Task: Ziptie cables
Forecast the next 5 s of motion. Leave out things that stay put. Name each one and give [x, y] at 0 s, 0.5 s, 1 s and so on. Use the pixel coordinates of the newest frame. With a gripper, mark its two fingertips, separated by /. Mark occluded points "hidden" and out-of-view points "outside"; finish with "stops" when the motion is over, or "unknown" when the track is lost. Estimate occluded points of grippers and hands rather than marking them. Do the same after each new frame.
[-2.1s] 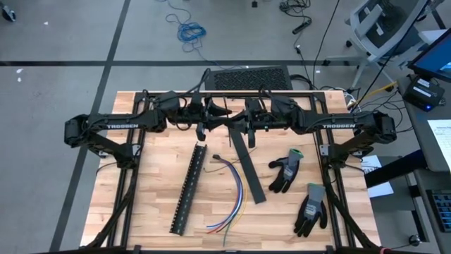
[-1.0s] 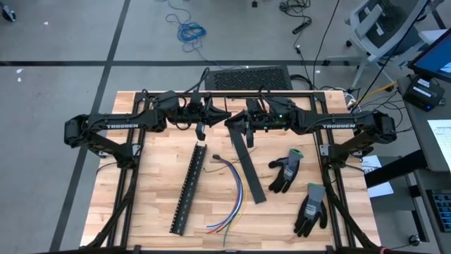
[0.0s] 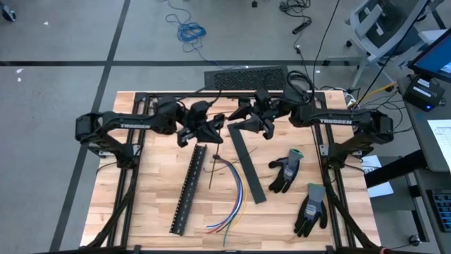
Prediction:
black zip tie: [218, 140] [221, 142] [225, 140] [224, 137] [222, 136] [215, 139] [214, 145] [218, 147] [230, 125] [237, 96] [234, 90]
robot's left gripper: [222, 143]/[222, 143] [225, 145]/[225, 145] [230, 146]/[230, 146] [228, 138]/[228, 138] [229, 134]/[229, 134] [218, 136]/[218, 136] [210, 146]/[210, 146] [225, 160]/[225, 160] [242, 123]/[242, 123] [244, 101]/[244, 101] [241, 89]/[241, 89]
robot's right gripper: [233, 125]/[228, 119] [231, 126]/[225, 121] [231, 130]/[225, 125] [233, 130]/[226, 124] [233, 136]/[226, 130] [239, 140]/[231, 135] [258, 155]/[248, 153] [237, 141]/[231, 136] [255, 122]/[254, 116] [242, 118]/[247, 113] [248, 107]/[255, 103]

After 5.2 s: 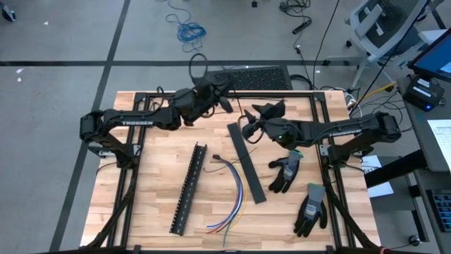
black zip tie: [233, 88] [235, 91] [236, 92] [242, 91] [239, 90] [240, 90] [241, 91] [242, 90] [252, 92] [252, 108] [259, 119]
robot's left gripper: [234, 80]/[234, 80] [228, 76]/[228, 76] [232, 81]/[232, 81] [239, 81]/[239, 81] [236, 80]/[236, 80] [238, 80]/[238, 80] [239, 82]/[239, 82] [237, 78]/[238, 79] [224, 65]/[227, 67] [220, 80]/[221, 83] [209, 103]/[208, 107]
robot's right gripper: [245, 109]/[252, 105] [244, 106]/[251, 102] [244, 103]/[252, 99] [241, 105]/[248, 100] [244, 101]/[251, 96] [244, 101]/[249, 98] [246, 100]/[246, 100] [246, 100]/[246, 100] [255, 101]/[255, 101] [244, 117]/[244, 117] [258, 121]/[258, 121]

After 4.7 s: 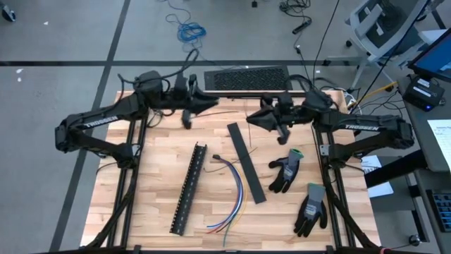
black zip tie: [247, 117] [254, 122] [240, 127] [231, 130] [229, 130] [228, 127] [222, 114] [235, 108] [240, 110] stops
robot's left gripper: [218, 99]/[218, 103] [213, 105]/[211, 108] [223, 116]/[220, 118] [228, 117]/[224, 119] [227, 117]/[224, 118] [225, 112]/[225, 112] [217, 96]/[217, 96] [237, 96]/[237, 96] [241, 113]/[241, 113] [242, 107]/[242, 107] [242, 108]/[242, 108]
robot's right gripper: [247, 119]/[247, 119] [252, 121]/[252, 121] [239, 133]/[239, 133] [230, 133]/[230, 133] [229, 130]/[229, 130] [228, 125]/[227, 125] [228, 133]/[224, 130] [255, 94]/[258, 89] [243, 95]/[245, 89] [240, 100]/[242, 94] [239, 101]/[240, 97]

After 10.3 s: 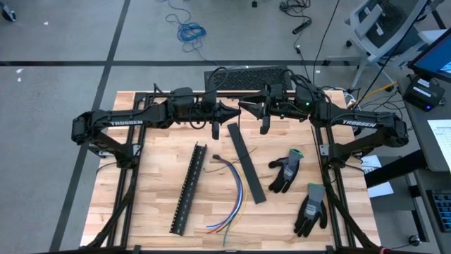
black zip tie: [239, 114] [239, 114] [239, 114] [236, 115] [229, 119] [221, 123] [220, 125] [221, 126] [224, 125] [225, 122] [227, 120]
robot's left gripper: [240, 112]/[240, 112] [240, 112]/[240, 112] [234, 101]/[235, 105] [203, 102]/[204, 112] [218, 130]/[215, 136] [221, 138]/[219, 144] [223, 154]/[220, 161] [229, 154]/[226, 161] [228, 157]/[225, 165] [229, 149]/[226, 156] [230, 143]/[227, 149]
robot's right gripper: [239, 102]/[240, 98] [239, 100]/[239, 100] [239, 100]/[239, 100] [237, 98]/[237, 98] [221, 99]/[221, 99] [220, 99]/[220, 99] [222, 95]/[222, 95] [222, 93]/[222, 93] [227, 86]/[227, 86] [229, 86]/[229, 86] [228, 93]/[228, 93]

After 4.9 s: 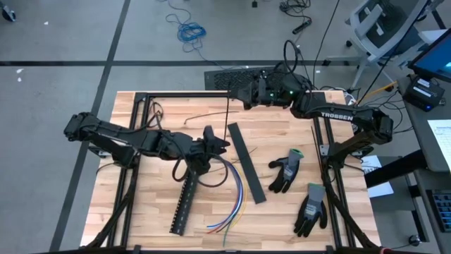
black zip tie: [226, 121] [231, 116] [249, 106] [247, 116] [239, 122] [233, 124] [233, 122] [234, 119] stops
robot's left gripper: [230, 144]/[226, 150] [227, 143]/[224, 150] [220, 130]/[217, 136] [233, 128]/[231, 135] [235, 132]/[233, 139] [238, 137]/[236, 143] [239, 142]/[237, 148] [237, 143]/[236, 147] [236, 145]/[236, 146] [232, 134]/[232, 134] [232, 128]/[232, 128]
robot's right gripper: [228, 92]/[228, 92] [234, 87]/[234, 87] [257, 71]/[257, 71] [246, 94]/[246, 94] [236, 95]/[236, 95] [235, 92]/[235, 92] [236, 88]/[236, 88] [237, 86]/[237, 86] [238, 85]/[238, 85] [237, 93]/[237, 93] [235, 98]/[235, 98]

